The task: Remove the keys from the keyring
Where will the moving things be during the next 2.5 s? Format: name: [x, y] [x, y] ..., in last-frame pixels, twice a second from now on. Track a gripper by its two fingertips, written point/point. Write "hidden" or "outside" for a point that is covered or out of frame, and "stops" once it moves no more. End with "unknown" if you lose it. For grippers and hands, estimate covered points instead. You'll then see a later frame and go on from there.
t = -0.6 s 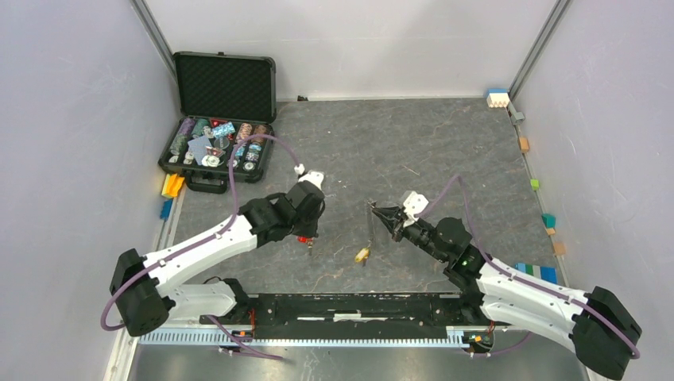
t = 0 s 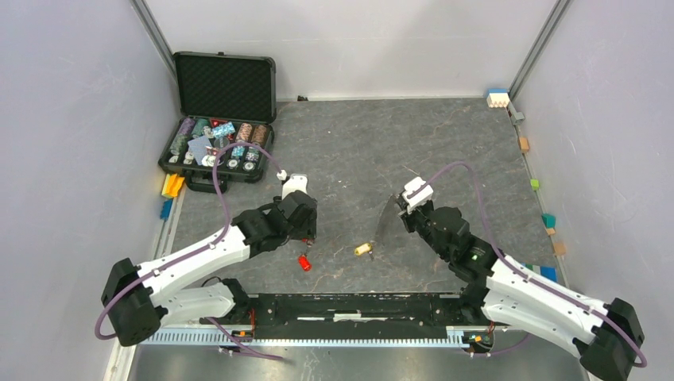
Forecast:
large metal keyring: [385, 221] [386, 219] [381, 230] [385, 236] stops
robot's left gripper: [293, 224]/[313, 225] [289, 220]/[310, 222] [286, 219]/[307, 221] [274, 225]/[305, 226] [263, 228]/[295, 228] [258, 225]/[288, 223]
robot's right gripper: [398, 198]/[398, 198] [392, 202]/[392, 202] [373, 240]/[373, 240] [376, 236]/[393, 221] [391, 243]/[416, 232] [406, 226]/[434, 219]

